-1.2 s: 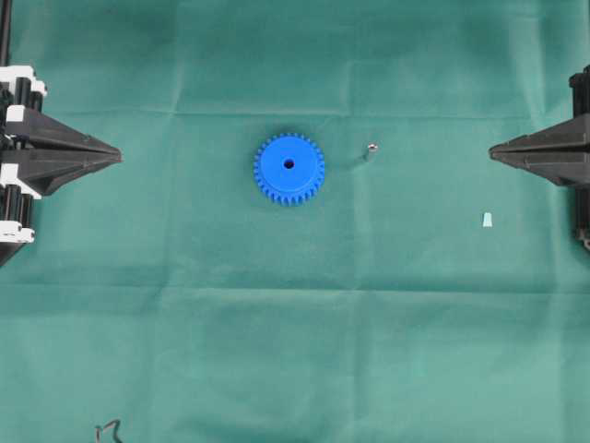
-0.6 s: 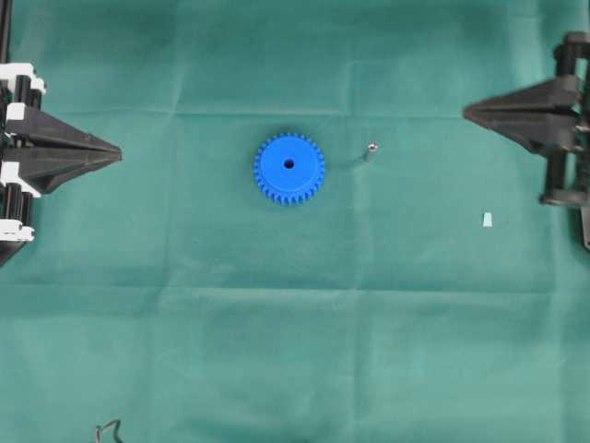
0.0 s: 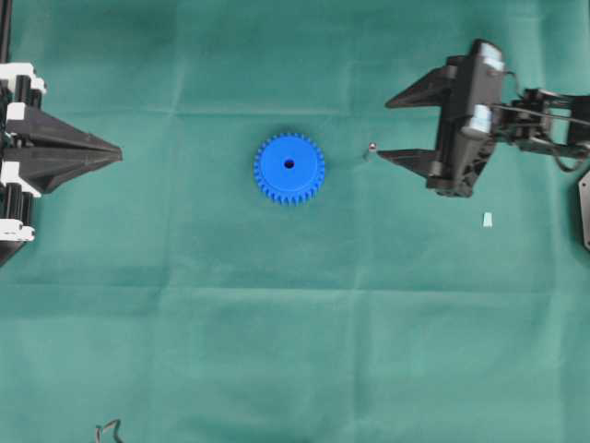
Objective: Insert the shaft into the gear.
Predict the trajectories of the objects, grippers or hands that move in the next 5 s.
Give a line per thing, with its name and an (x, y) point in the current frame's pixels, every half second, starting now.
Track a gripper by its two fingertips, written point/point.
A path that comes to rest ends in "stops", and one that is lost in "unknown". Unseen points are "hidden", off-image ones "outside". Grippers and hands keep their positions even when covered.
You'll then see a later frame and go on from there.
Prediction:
small metal shaft: (371, 151) (371, 151) (371, 151) (369, 145) (360, 126) (334, 125) (296, 137) (291, 149) (287, 160) stops
robot's right gripper: (358, 153)/(371, 98) (344, 160)/(358, 115) (347, 147)/(354, 129) (347, 144)/(350, 134) (341, 122)/(344, 111) (317, 128)/(319, 116) (258, 138)/(260, 126) (258, 141)/(260, 129) (262, 163)/(264, 153) stops

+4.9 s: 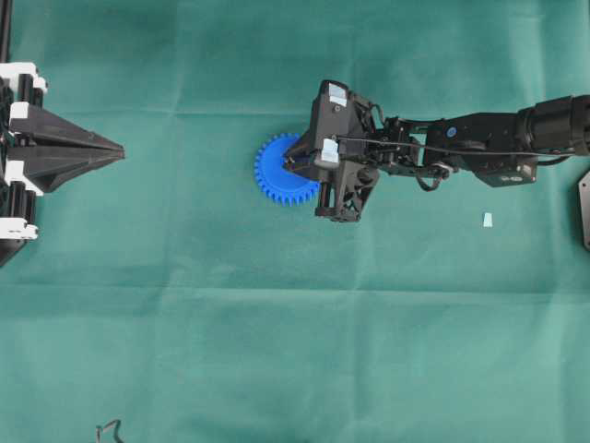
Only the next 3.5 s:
robot's right gripper: (265, 166)/(268, 156) (260, 182)/(273, 135) (259, 184)/(272, 130) (276, 159)/(288, 94) (345, 153)/(354, 83) (434, 154)/(440, 79) (462, 161)/(466, 88) (463, 162)/(467, 88)

